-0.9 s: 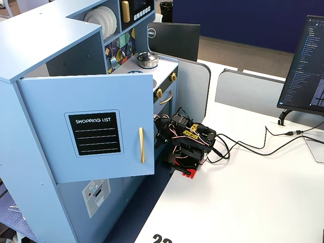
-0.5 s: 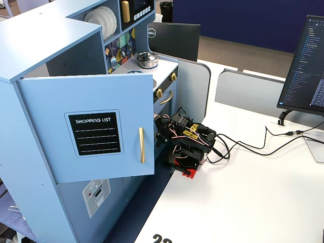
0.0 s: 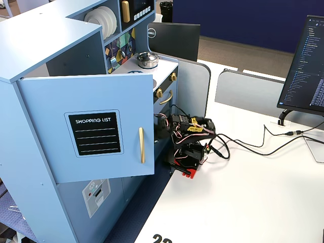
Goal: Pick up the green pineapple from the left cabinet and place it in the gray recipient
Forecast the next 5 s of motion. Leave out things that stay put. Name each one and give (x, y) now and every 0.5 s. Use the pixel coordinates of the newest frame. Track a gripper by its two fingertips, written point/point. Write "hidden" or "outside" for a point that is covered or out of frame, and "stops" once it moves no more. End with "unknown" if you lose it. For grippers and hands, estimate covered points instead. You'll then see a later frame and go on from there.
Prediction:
green toy pineapple: hidden hidden hidden hidden hidden hidden (132, 76) (121, 77) hidden hidden hidden
black robot gripper: (135, 140)/(136, 142) (127, 128)/(130, 136) (121, 125)/(123, 133) (116, 123)/(117, 131) (114, 117)/(114, 125) (124, 97)/(122, 104) (133, 77)/(130, 84) (123, 79)/(119, 85) (120, 77)/(111, 87) (133, 102)/(129, 109) (141, 121)/(140, 126)

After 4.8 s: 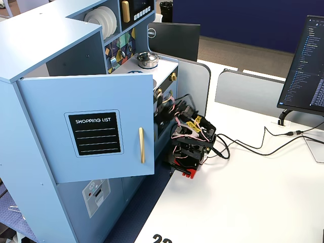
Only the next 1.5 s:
black robot gripper: (141, 117)/(139, 123) (142, 127)/(141, 131) (143, 136)/(142, 139) (143, 142)/(143, 144)

